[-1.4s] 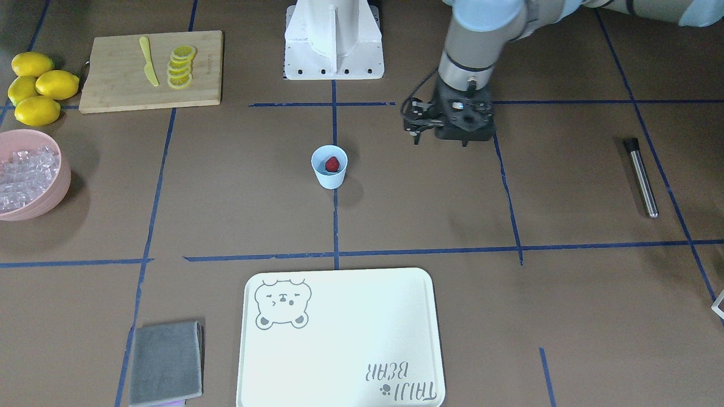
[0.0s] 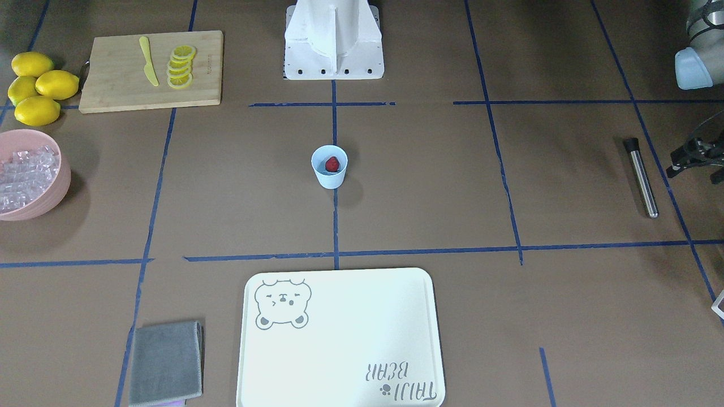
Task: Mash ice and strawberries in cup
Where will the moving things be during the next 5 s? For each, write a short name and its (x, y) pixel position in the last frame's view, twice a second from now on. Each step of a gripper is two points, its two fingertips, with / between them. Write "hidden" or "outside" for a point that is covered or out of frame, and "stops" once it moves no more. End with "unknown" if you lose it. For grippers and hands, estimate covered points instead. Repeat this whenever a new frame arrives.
steel muddler with black tip: (641, 176) (641, 176) (641, 176) (633, 181) (612, 193) (592, 204) (544, 191) (473, 159) (401, 126) (356, 116) (338, 121)
robot's left gripper: (709, 181)/(668, 175) (683, 191)/(646, 188) (661, 195)/(627, 193) (655, 200)/(631, 198) (642, 207)/(631, 205) (610, 224)/(598, 217) (530, 218)/(518, 205) (455, 161)/(447, 145) (399, 120)/(392, 105) (348, 102)/(342, 89) (328, 116)/(321, 104)

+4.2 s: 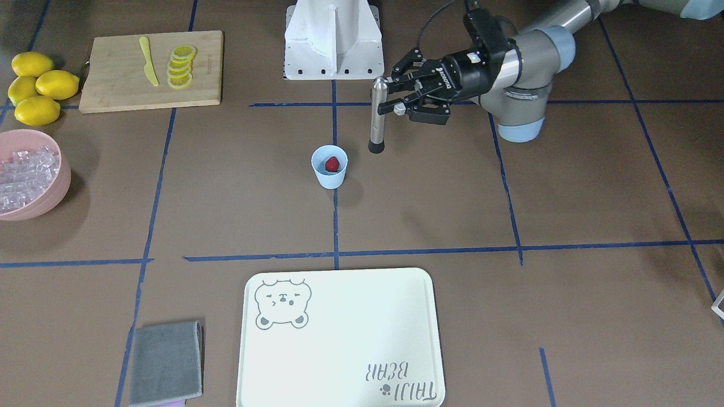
steel muddler with black tip: (378, 115) (345, 116) (336, 123) (331, 132) (326, 140) (322, 136) (313, 120) (320, 110) (380, 127) (468, 159) (563, 181)
robot's left gripper: (377, 110)/(371, 97) (340, 107)/(334, 95) (323, 117)/(316, 106) (319, 129)/(312, 118) (320, 135)/(313, 124) (317, 131)/(310, 120) (306, 118)/(299, 106) (300, 104)/(291, 94) (341, 125)/(332, 117) (435, 170)/(425, 163) (581, 204)/(565, 197)

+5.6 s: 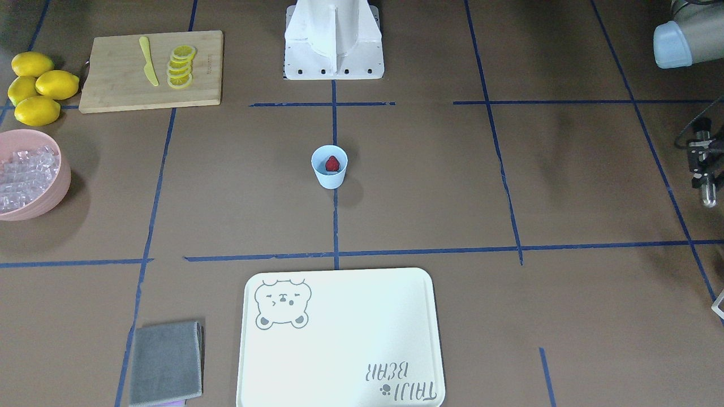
steel muddler with black tip: (705, 163) (682, 160) (658, 157) (636, 158) (626, 160) stops
robot's left gripper: (710, 190)/(693, 187) (714, 174)/(700, 174) (674, 176)/(662, 177) (642, 182)/(630, 182) (636, 182)/(623, 182) (653, 180)/(616, 180) (688, 174)/(650, 169) outside/(716, 144) outside outside outside

